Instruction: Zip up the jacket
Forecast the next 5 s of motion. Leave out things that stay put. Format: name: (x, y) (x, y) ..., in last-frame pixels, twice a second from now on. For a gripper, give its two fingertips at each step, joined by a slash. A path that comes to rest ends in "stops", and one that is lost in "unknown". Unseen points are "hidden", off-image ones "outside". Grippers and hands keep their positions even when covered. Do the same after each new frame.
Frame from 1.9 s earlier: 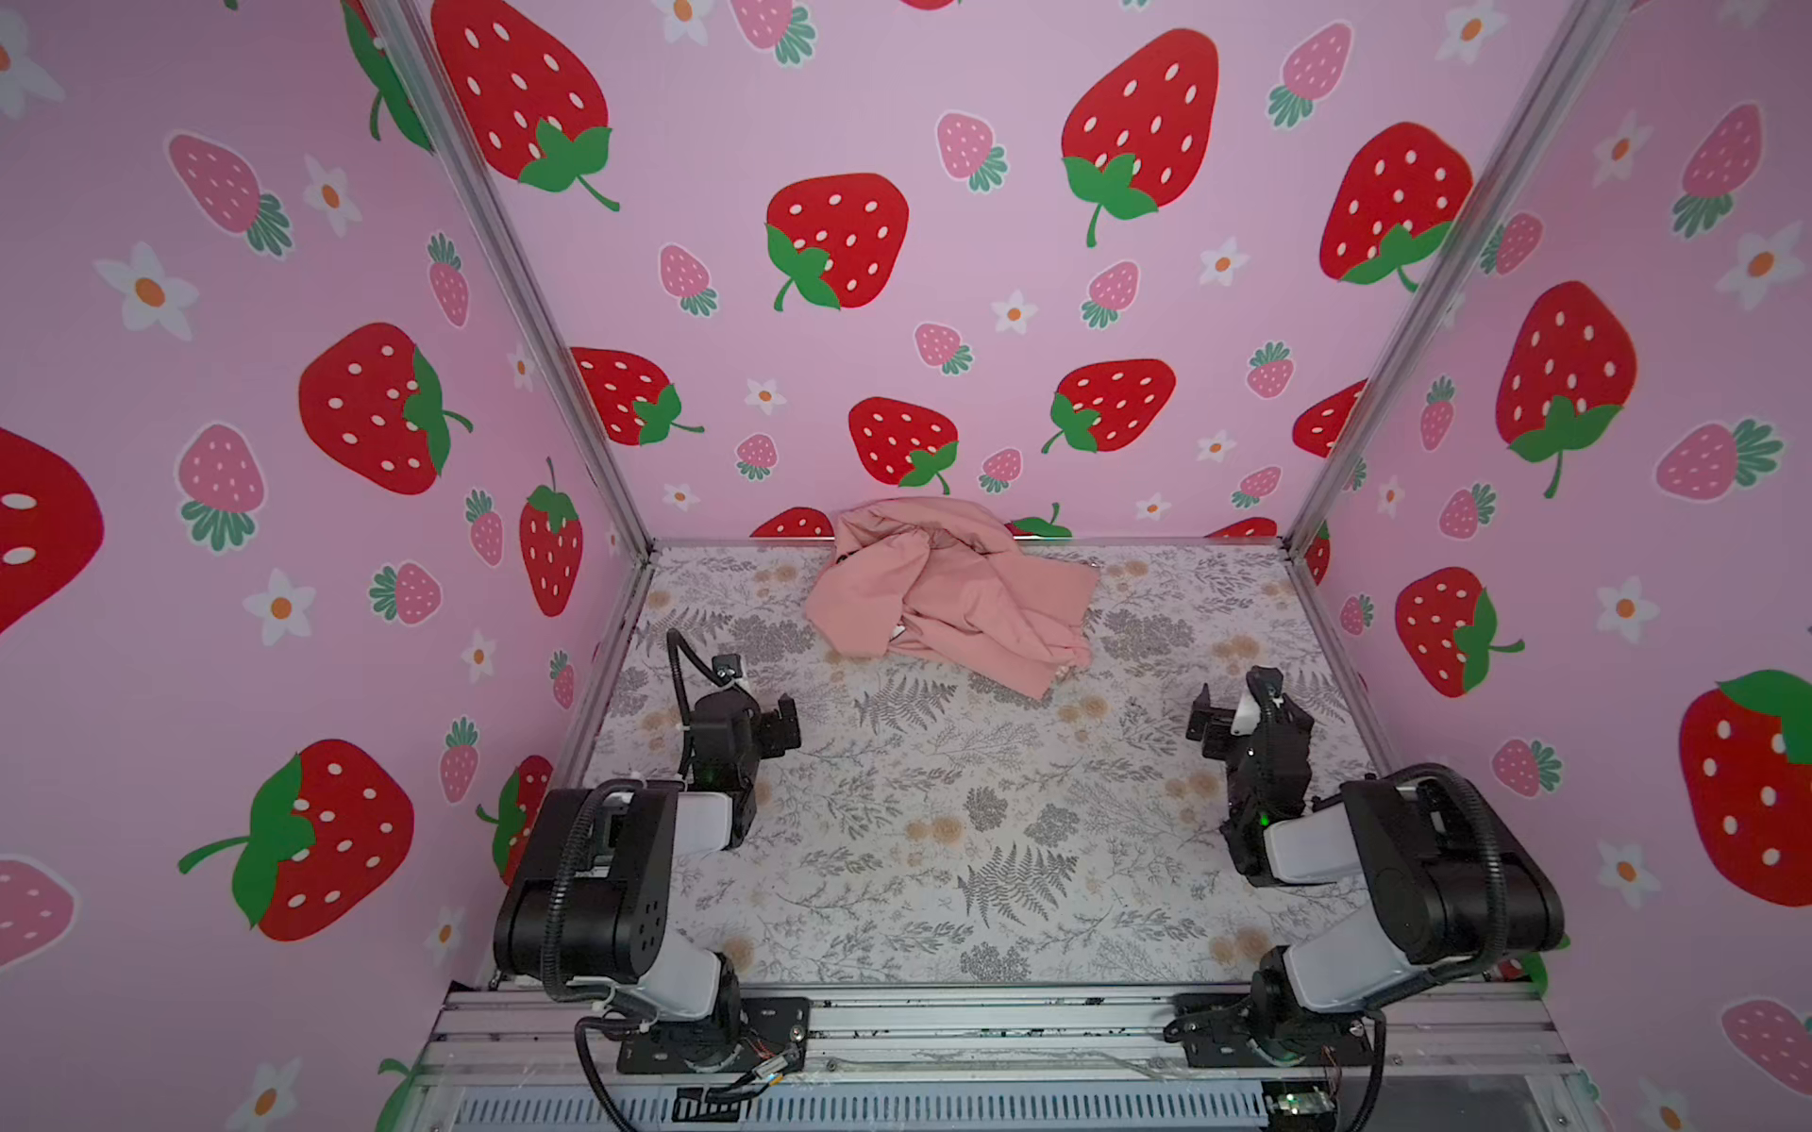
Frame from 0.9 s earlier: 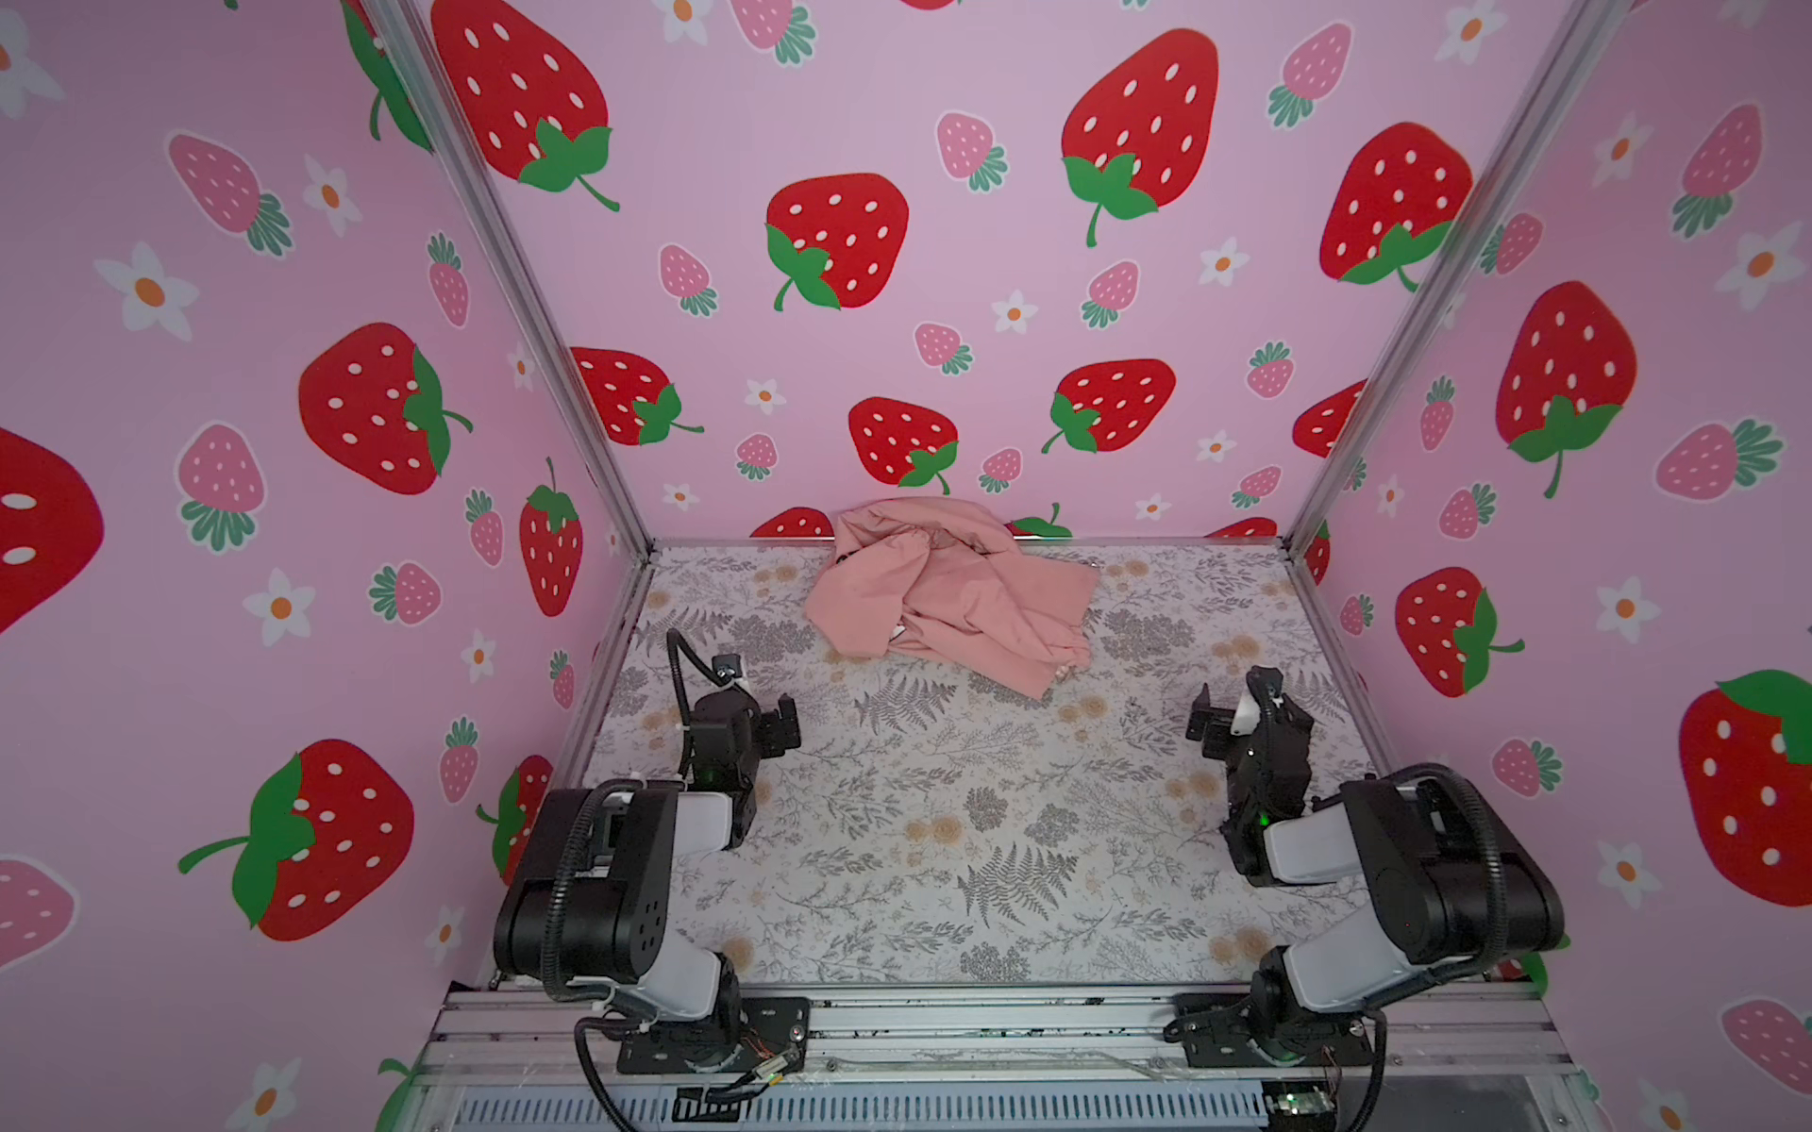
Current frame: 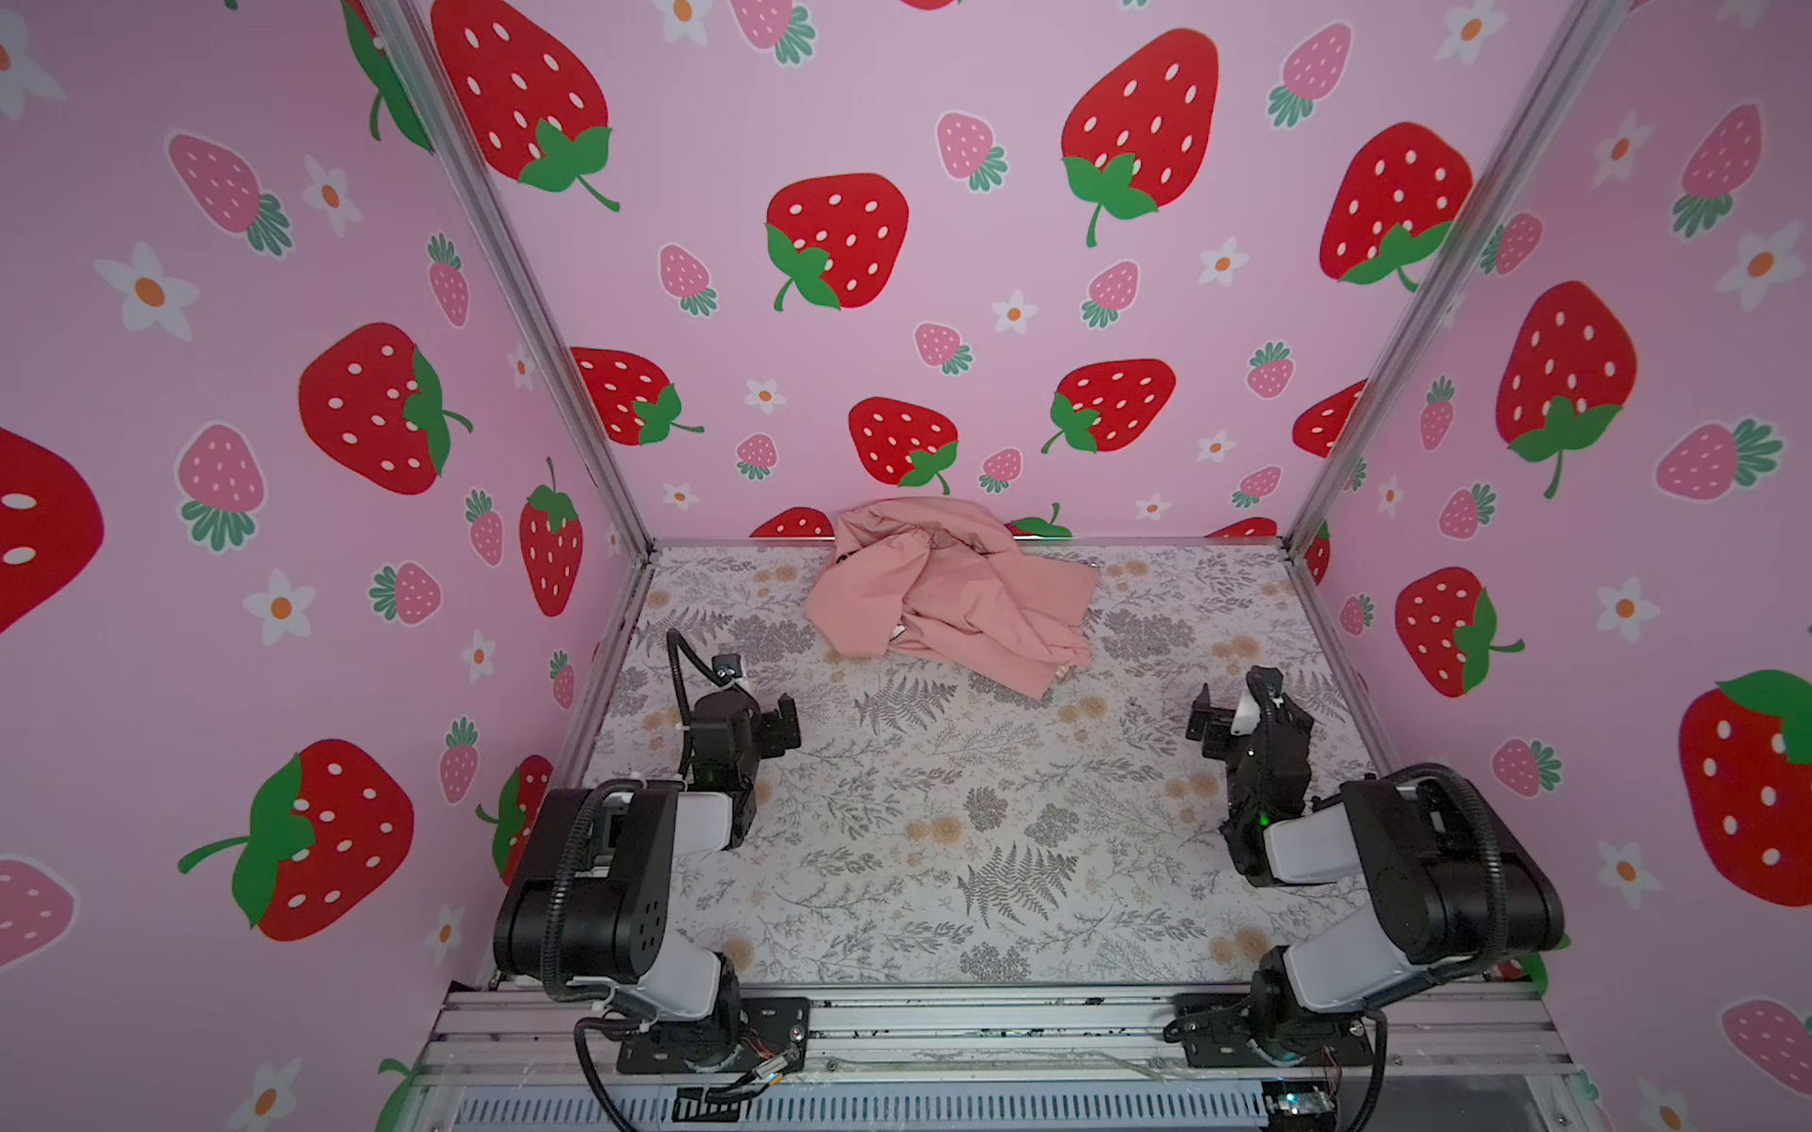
pink jacket: (954, 594) (954, 594) (954, 594) (954, 594) (956, 594) (947, 590) (931, 583) (930, 591) (945, 621) (1010, 701) (1025, 719)
left gripper: (742, 699)/(790, 699) (742, 699)/(790, 699) (732, 628)/(776, 634) (780, 590)/(814, 610) (832, 595)/(847, 611) (864, 551)/(869, 559) (898, 465)/(901, 473) (926, 442)/(929, 451) (932, 467)/(932, 475) (972, 518)/(984, 542) (951, 618)/(963, 639)
right gripper: (1203, 685)/(1249, 688) (1203, 685)/(1249, 688) (1224, 618)/(1265, 625) (1210, 607)/(1231, 624) (1180, 648)/(1190, 679) (1120, 660)/(1137, 699) (1038, 647)/(1063, 688) (963, 642)/(996, 683) (1035, 647)/(1046, 664) (1142, 675)/(1143, 696) (1179, 664)/(1182, 684)

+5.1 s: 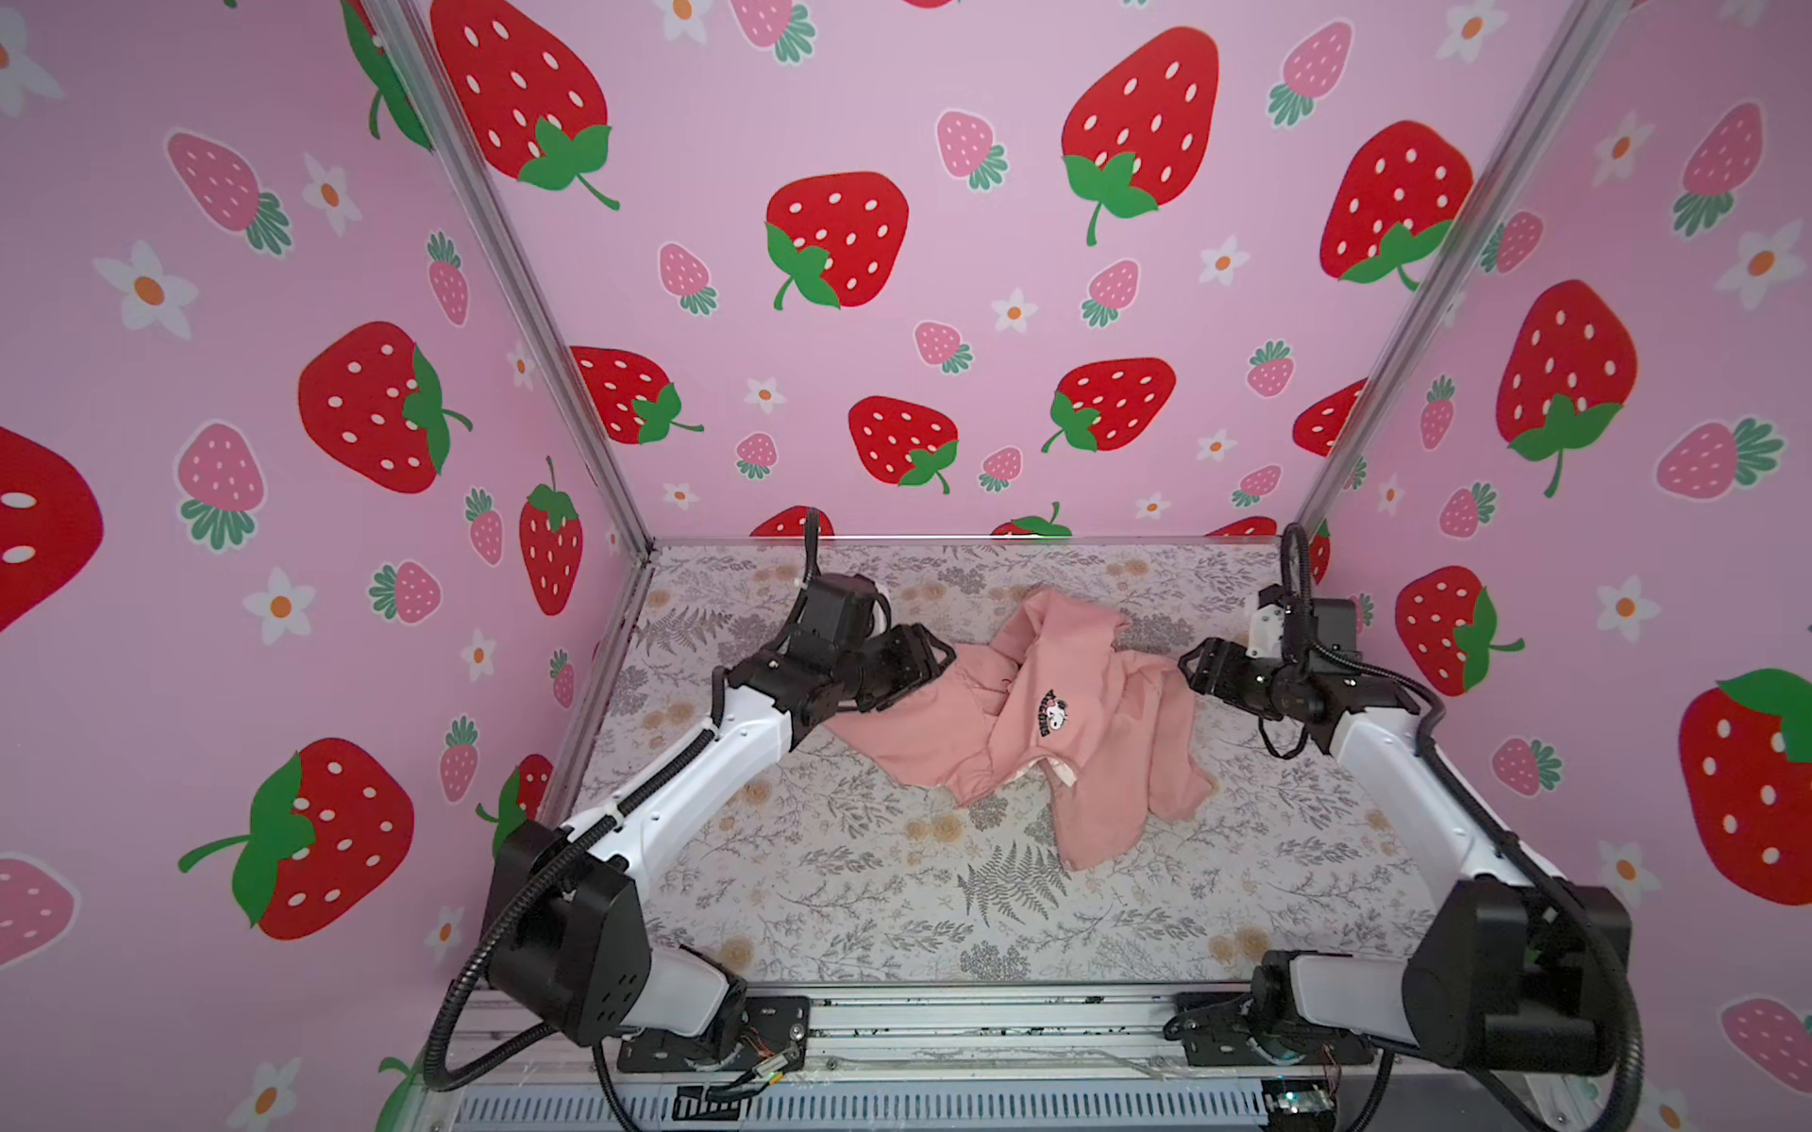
pink jacket: (1025, 719) (1025, 719) (1025, 719) (1025, 719) (1042, 705) (1042, 705) (1014, 674) (963, 611) (979, 642) (991, 690) (991, 699)
left gripper: (943, 640)/(954, 659) (971, 758)/(977, 773) (974, 773)/(977, 784) (974, 775)/(977, 784) (954, 659)/(957, 668) (948, 662)/(948, 671) (934, 574)/(937, 583) (923, 422)/(926, 430) (938, 456)/(942, 465) (948, 533)/(955, 542) (929, 525)/(939, 538)
right gripper: (1183, 659)/(1186, 679) (1130, 710)/(1132, 733) (1130, 710)/(1132, 733) (1127, 713)/(1130, 733) (1084, 758)/(1090, 781) (1070, 792)/(1076, 815) (1087, 761)/(1090, 775) (1090, 722)/(1093, 730) (1059, 778)/(1062, 786) (1017, 840)/(1021, 851) (1017, 836)/(1023, 854)

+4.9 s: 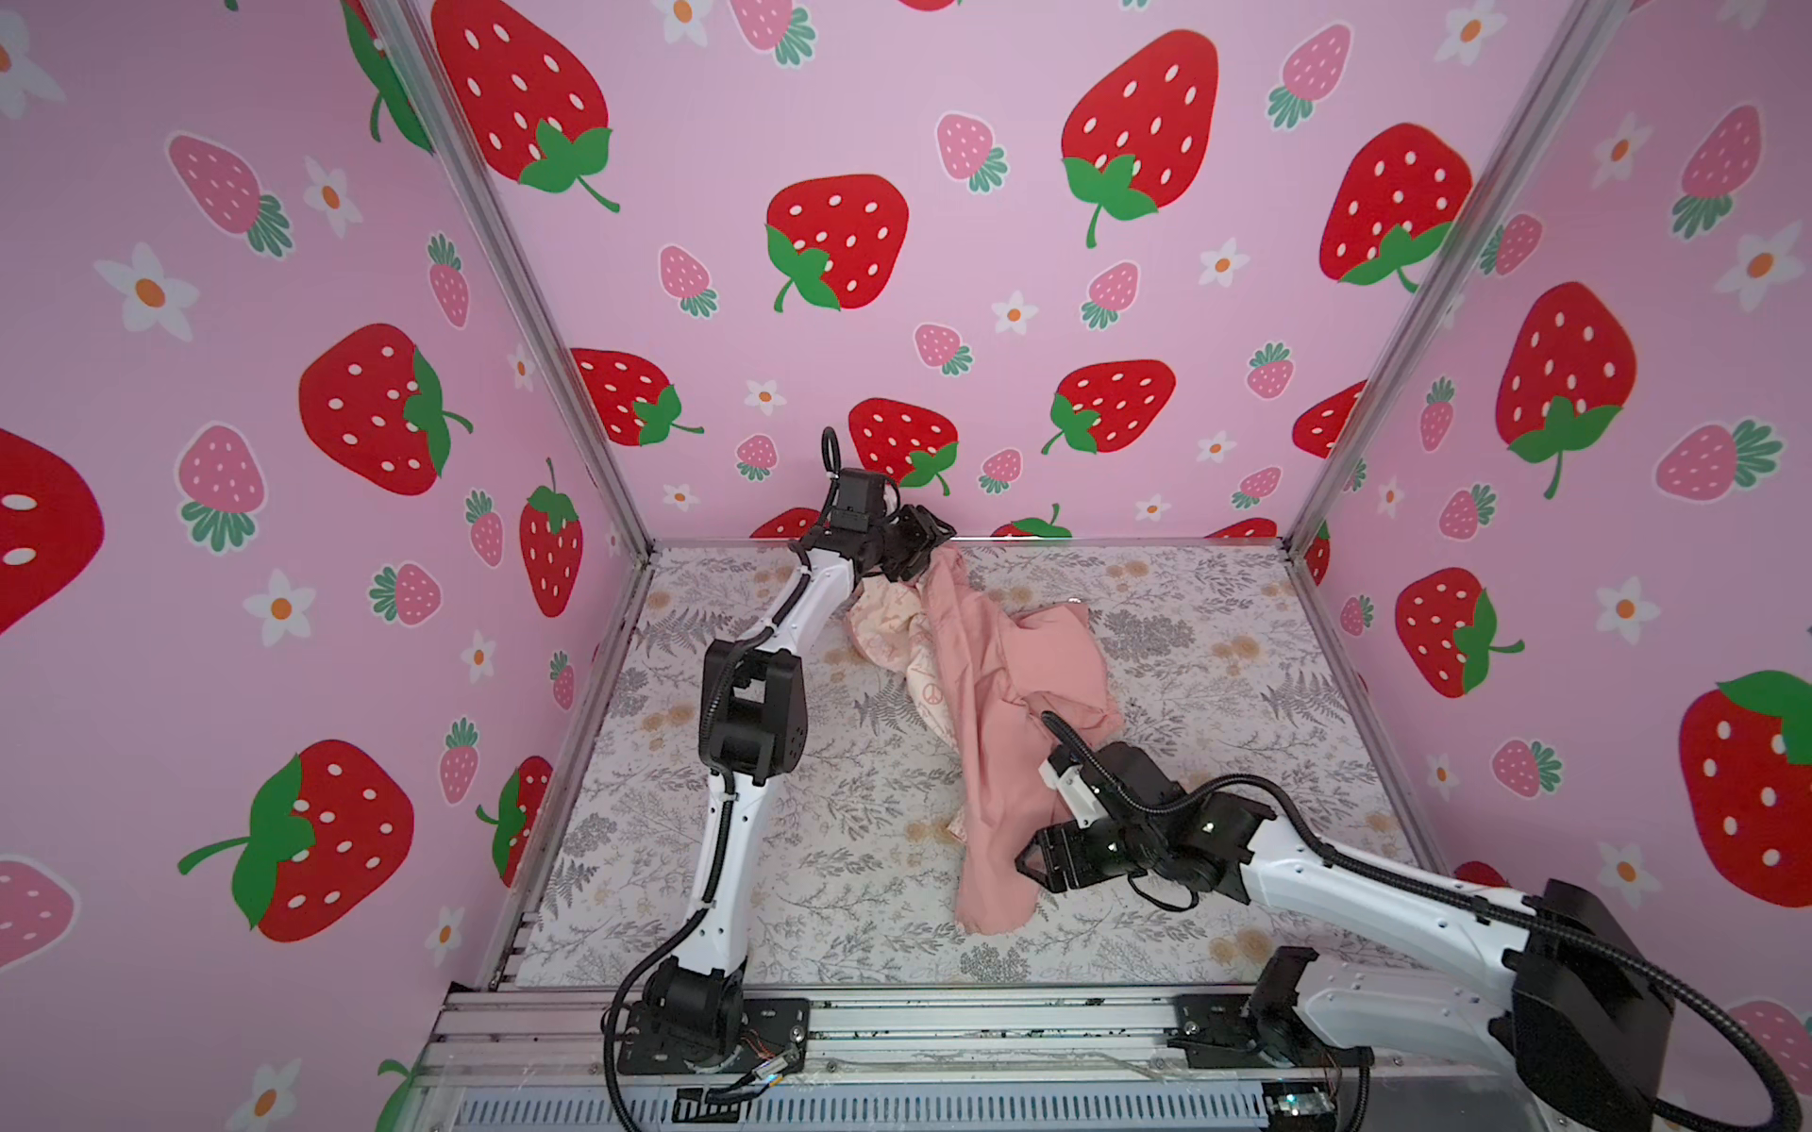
pink jacket: (991, 699) (991, 699) (991, 699) (991, 699) (995, 691) (998, 664) (933, 653) (925, 677) stops
left gripper: (943, 524)/(951, 535) (878, 549)/(892, 569) (847, 627)/(861, 650) (861, 623)/(875, 644) (864, 602)/(870, 610) (827, 549)/(832, 557) (807, 495)/(810, 503) (821, 521)/(826, 530) (821, 532)/(826, 541) (818, 540)/(822, 549) (815, 546)/(818, 555)
right gripper: (1019, 855)/(1025, 872) (999, 782)/(1006, 805) (959, 794)/(969, 822) (1000, 788)/(1004, 814) (1051, 769)/(1051, 786) (1120, 717)/(1120, 731) (1101, 693)/(1102, 709) (1028, 677)/(1036, 701) (959, 713)/(970, 739) (890, 762)/(905, 789) (835, 801)/(852, 829)

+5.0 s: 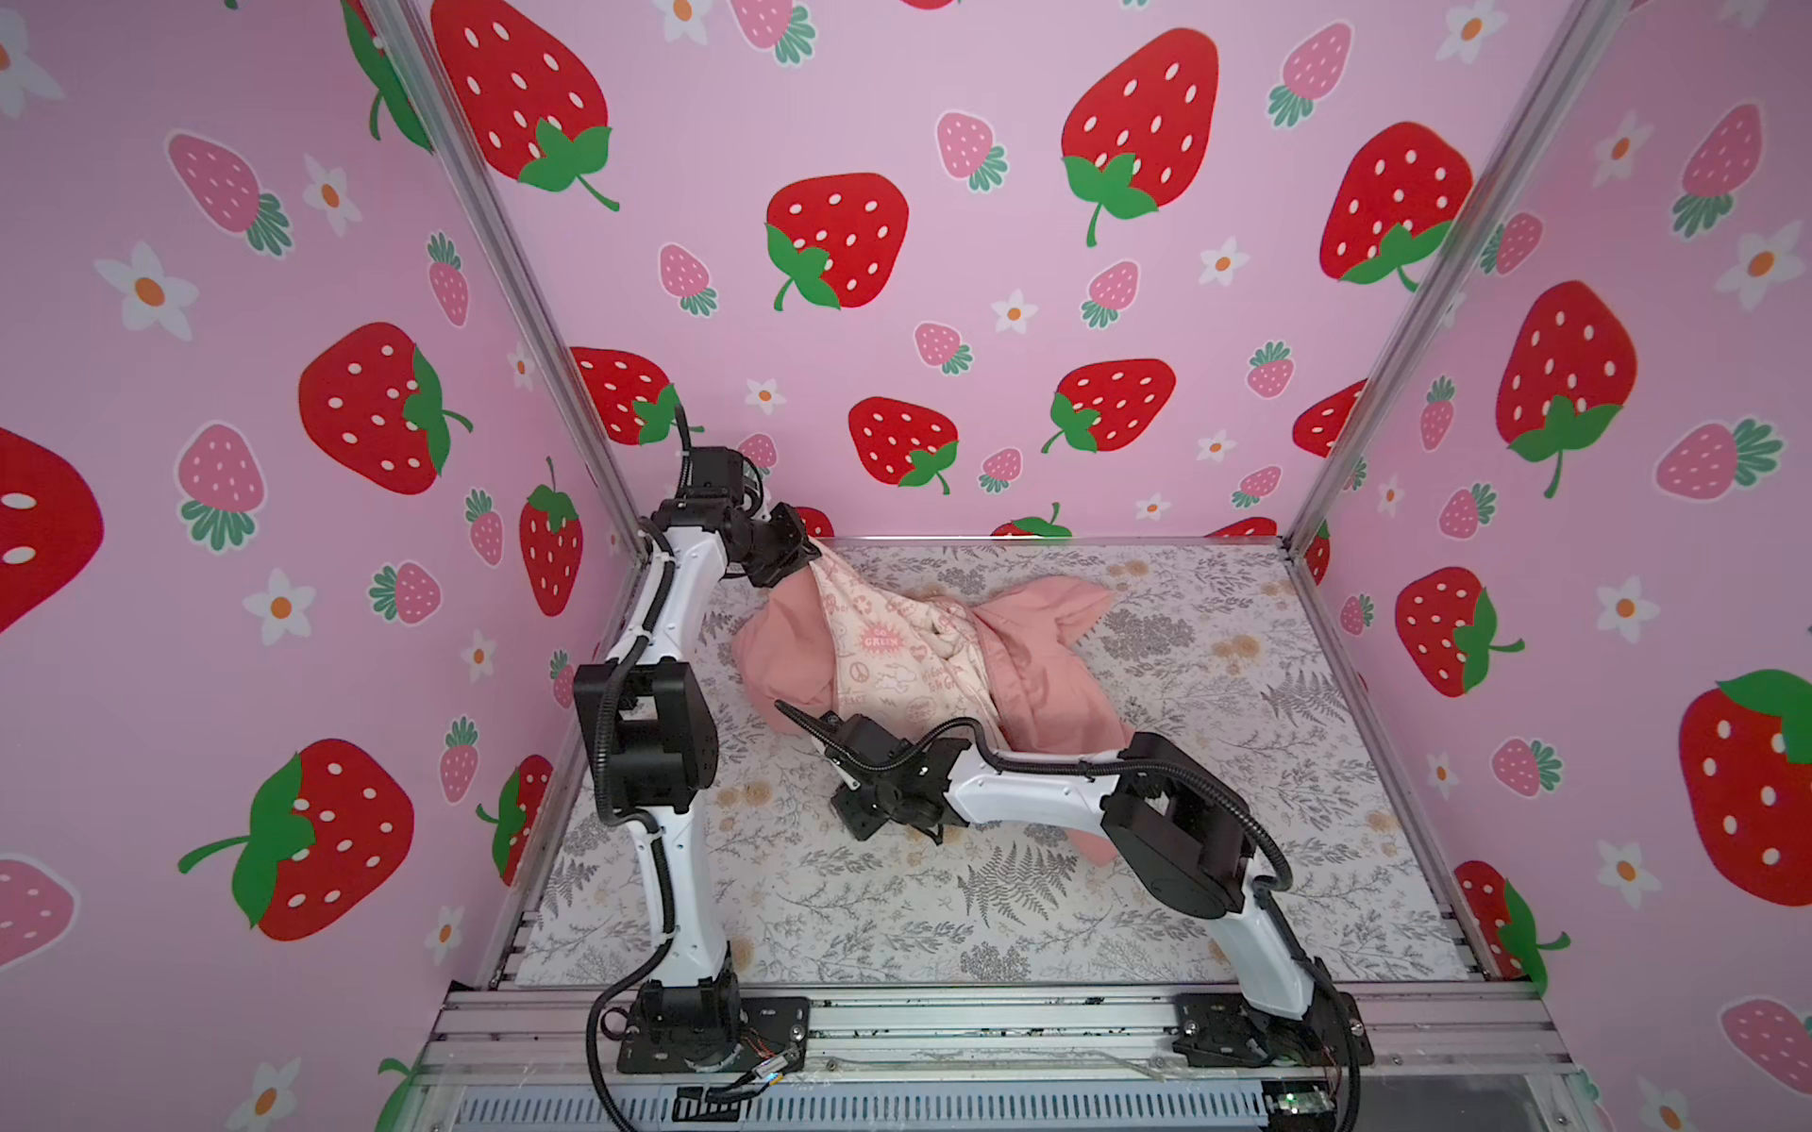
left gripper: (815, 546)/(818, 555) (841, 558)/(843, 568) (866, 571)/(867, 581) (892, 583)/(892, 594) (925, 580)/(918, 596) (899, 584)/(888, 603) (943, 784)/(932, 804) (968, 852)/(954, 869) (974, 846)/(965, 860) stops
right gripper: (835, 801)/(852, 829) (871, 809)/(883, 831) (907, 818)/(915, 833) (943, 826)/(946, 835) (981, 795)/(986, 808) (988, 782)/(995, 799) (977, 841)/(985, 857) (968, 835)/(977, 852) (968, 826)/(974, 841) stops

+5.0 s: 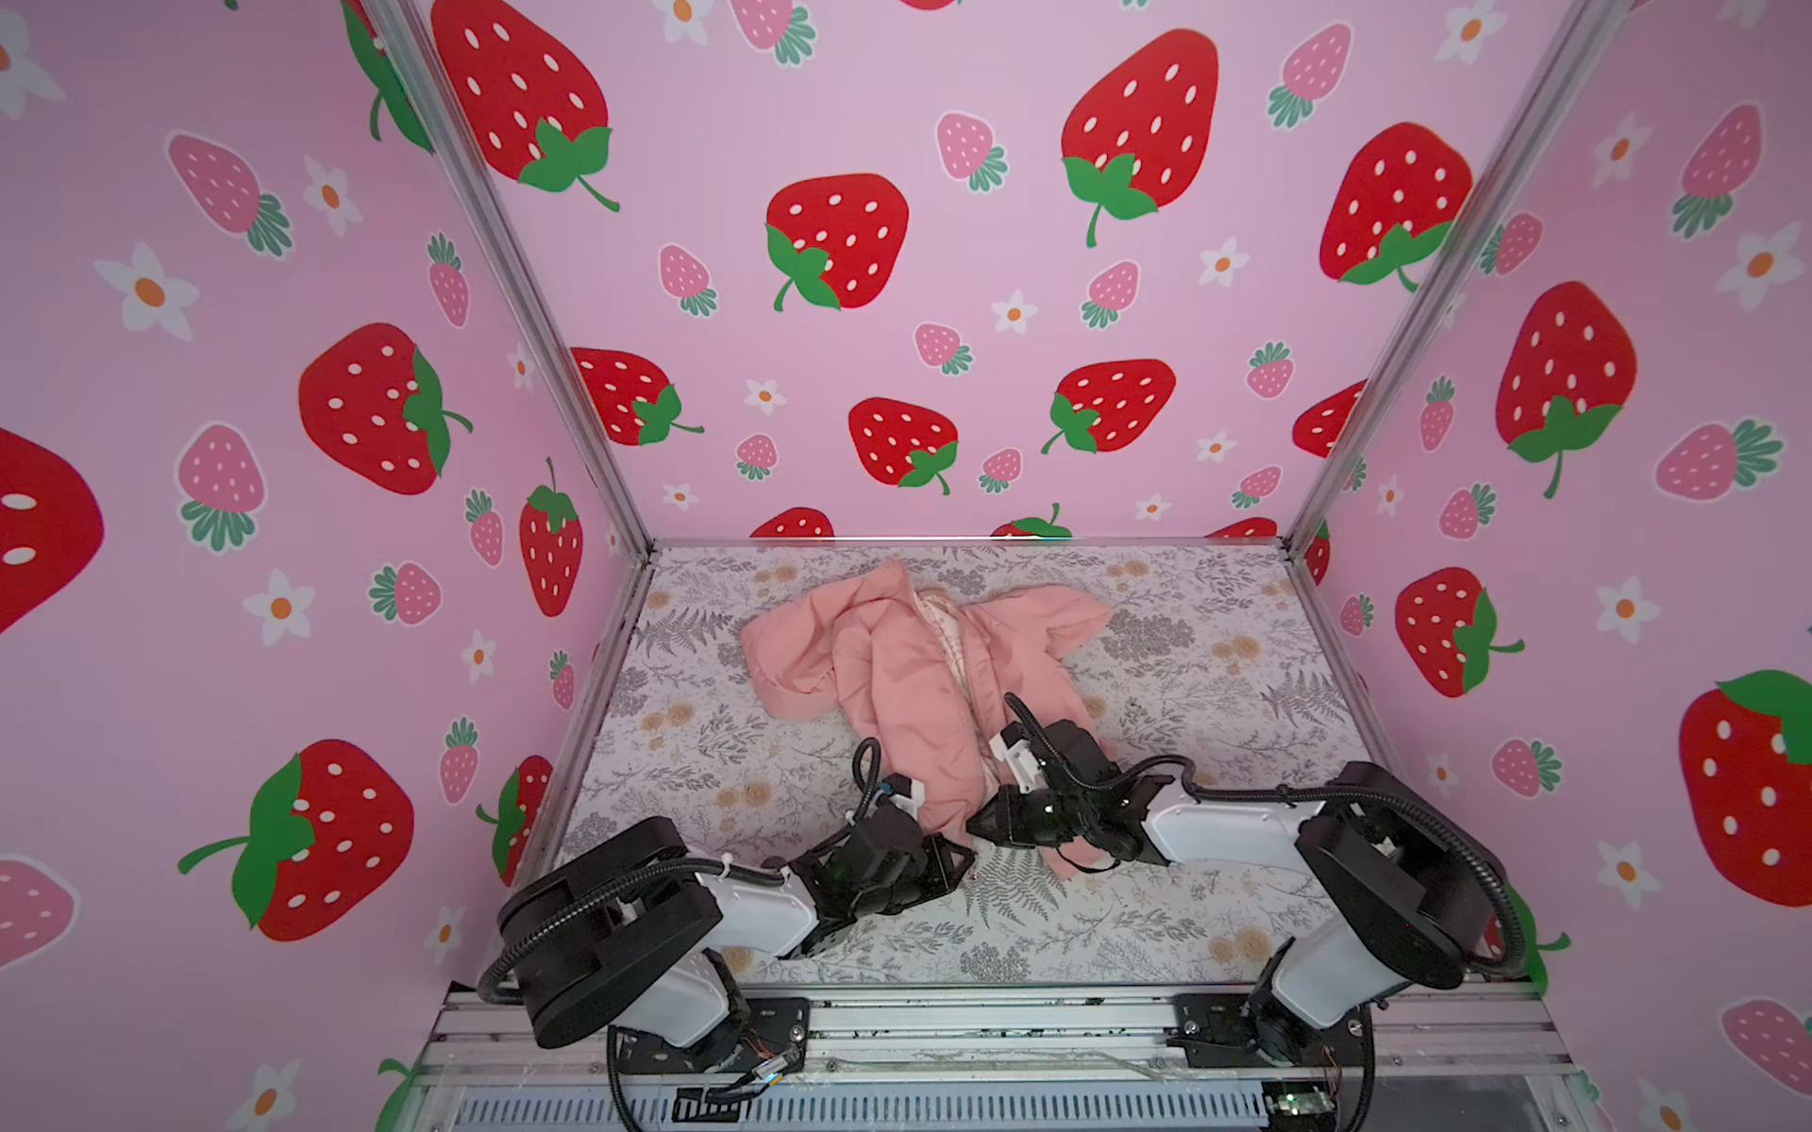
right gripper: (965, 821)/(971, 832) (975, 812)/(981, 825) (1014, 808)/(1023, 827) (1055, 875)/(1066, 894) (1024, 848)/(1033, 864) (1001, 846)/(1008, 859) (998, 870)/(1005, 882) (1009, 879)/(1017, 893) (1005, 872)/(1016, 891) (999, 866)/(1011, 886) (994, 866)/(1002, 880)

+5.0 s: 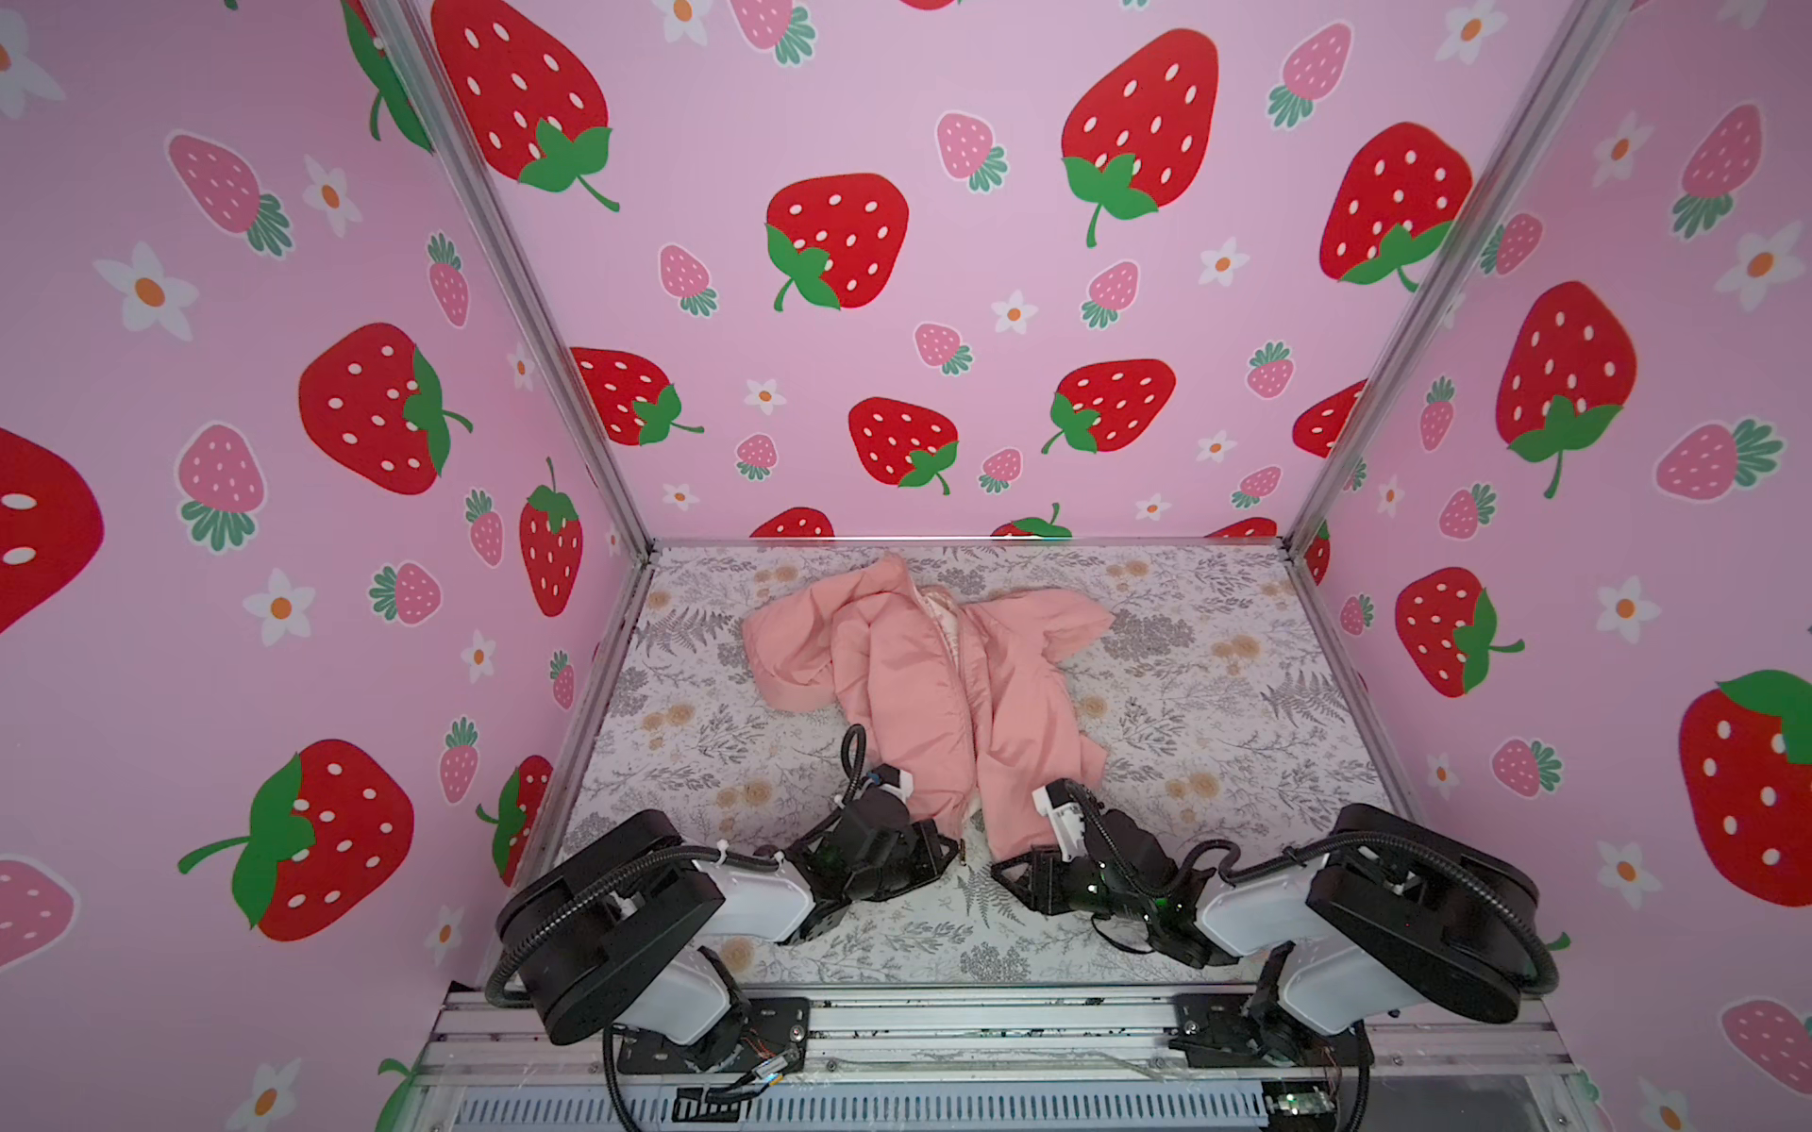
left gripper: (963, 841)/(960, 849) (963, 841)/(960, 849) (963, 838)/(960, 847) (985, 801)/(985, 810) (998, 781)/(998, 790) (995, 737)/(995, 746) (1001, 710)/(1001, 719) (1005, 696)/(1005, 705) stops
right gripper: (994, 866)/(1002, 880) (992, 862)/(998, 874) (989, 854)/(992, 863) (997, 813)/(1000, 822) (1013, 783)/(1016, 792) (1034, 726)/(1035, 735) (1039, 689)/(1039, 697) (1042, 671)/(1042, 679) (1029, 676)/(1029, 685) stops

